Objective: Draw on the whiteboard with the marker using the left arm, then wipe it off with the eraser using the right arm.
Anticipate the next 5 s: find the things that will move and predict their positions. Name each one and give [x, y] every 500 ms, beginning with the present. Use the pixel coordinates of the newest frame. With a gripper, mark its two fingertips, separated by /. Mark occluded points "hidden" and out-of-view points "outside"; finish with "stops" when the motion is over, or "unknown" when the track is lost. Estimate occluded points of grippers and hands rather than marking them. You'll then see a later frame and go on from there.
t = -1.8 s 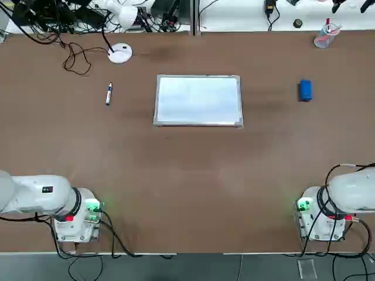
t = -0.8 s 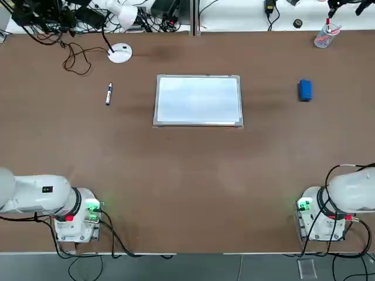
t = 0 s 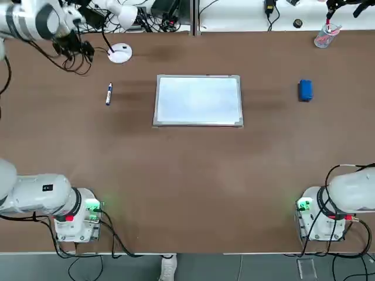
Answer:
white marker with blue end: [109, 94] [109, 94] [109, 94] [109, 94] [109, 94] [109, 94] [109, 94] [109, 94] [111, 91] [121, 84] [149, 74]
left gripper: [70, 59]/[91, 61] [82, 77]/[101, 77] [94, 88]/[110, 90] [98, 93]/[111, 94] [101, 95]/[112, 95] [103, 98]/[112, 97] [106, 98]/[112, 97] [107, 98]/[111, 97] [109, 95]/[114, 94] [119, 88]/[125, 86] [148, 78]/[153, 74]

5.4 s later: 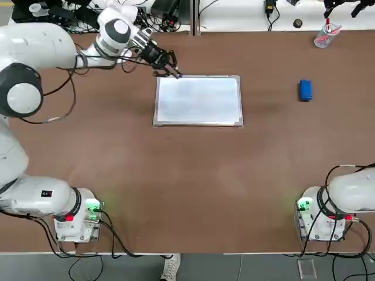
white marker with blue end: [172, 70] [191, 71] [208, 77] [212, 87] [215, 92] [216, 95] [216, 97] [216, 97] [216, 96] [214, 94] [212, 93]
left gripper: [171, 74]/[176, 70] [190, 73]/[192, 68] [207, 77]/[209, 73] [211, 87]/[213, 82] [214, 92]/[216, 88] [216, 95]/[218, 91] [216, 97]/[218, 93] [216, 97]/[218, 93] [216, 96]/[217, 92] [214, 94]/[216, 91] [212, 93]/[214, 89]

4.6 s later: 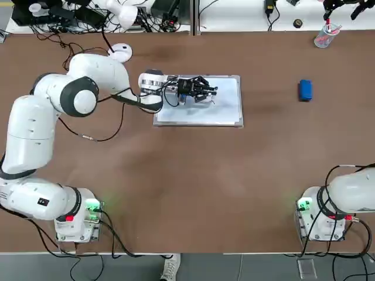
white marker with blue end: [214, 94] [212, 93] [209, 94] [207, 94] [206, 93] [204, 89] [203, 83] [196, 74] [180, 63] [156, 56] [121, 56]
left gripper: [214, 94]/[216, 90] [212, 93]/[213, 89] [210, 94]/[211, 90] [208, 94]/[209, 90] [206, 93]/[207, 89] [204, 89]/[206, 85] [203, 83]/[205, 79] [196, 74]/[199, 70] [179, 64]/[183, 60] [155, 58]/[160, 55] [120, 59]/[125, 56]
right gripper: [326, 19]/[353, 19] [326, 19]/[352, 19] [325, 20]/[352, 19] [325, 20]/[352, 19] [323, 22]/[350, 21] [322, 24]/[349, 23] [322, 24]/[348, 23] [322, 25]/[349, 25] [324, 29]/[351, 28] [325, 33]/[352, 32] [328, 38]/[352, 37]

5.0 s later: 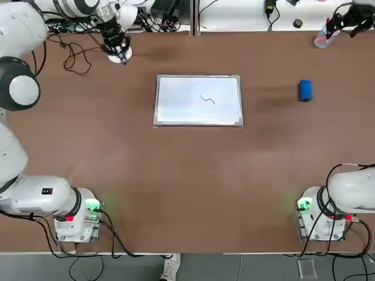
white marker with blue end: [121, 56] [114, 65] [108, 73] [101, 82] [102, 87] [104, 92] [106, 93] stops
left gripper: [120, 59]/[125, 56] [112, 68]/[118, 66] [105, 77]/[111, 75] [98, 86]/[104, 84] [99, 91]/[105, 90] [102, 96]/[107, 95] [103, 98]/[109, 96] [104, 98]/[109, 97] [103, 98]/[112, 97] [101, 97]/[116, 97] [99, 87]/[116, 88]
right gripper: [328, 38]/[352, 37] [322, 51]/[345, 49] [317, 63]/[338, 61] [312, 76]/[332, 74] [309, 81]/[328, 81] [306, 86]/[325, 87] [303, 86]/[322, 87] [300, 88]/[318, 89] [300, 90]/[317, 90] stops

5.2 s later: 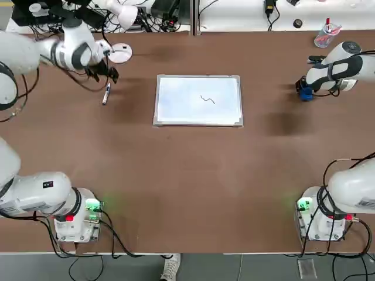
blue eraser: [305, 90] [305, 90] [306, 91] [303, 90] [285, 81] [258, 75] [238, 80] [227, 90] [219, 99] [218, 102] [216, 104]
left gripper: [98, 81]/[115, 82] [83, 53]/[105, 53] [56, 25]/[86, 22] [45, 22]/[74, 20] [38, 24]/[67, 21] [36, 28]/[64, 24] stops
right gripper: [298, 91]/[315, 93] [299, 92]/[313, 93] [301, 92]/[312, 93] [298, 91]/[309, 91] [279, 81]/[291, 82] [253, 73]/[264, 76] [232, 78]/[243, 81] [221, 88]/[233, 91] [213, 97]/[224, 100] [213, 99]/[224, 102] [210, 101]/[221, 104]

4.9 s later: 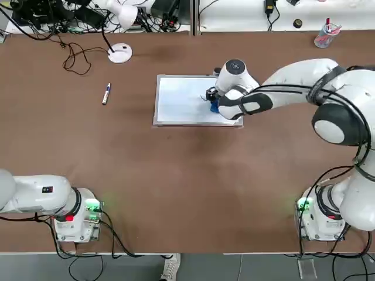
blue eraser: [217, 104] [211, 103] [204, 103] [205, 98] [206, 93] [209, 89] [221, 88] [222, 99] [219, 100] [209, 102] [200, 104]
right gripper: [212, 101]/[223, 104] [205, 101]/[217, 104] [199, 101]/[210, 104] [200, 96]/[211, 99] [200, 91]/[212, 94] [204, 86]/[215, 89] [215, 85]/[227, 88] [217, 96]/[228, 99] [214, 98]/[225, 100] [204, 99]/[215, 102] [195, 101]/[206, 104]

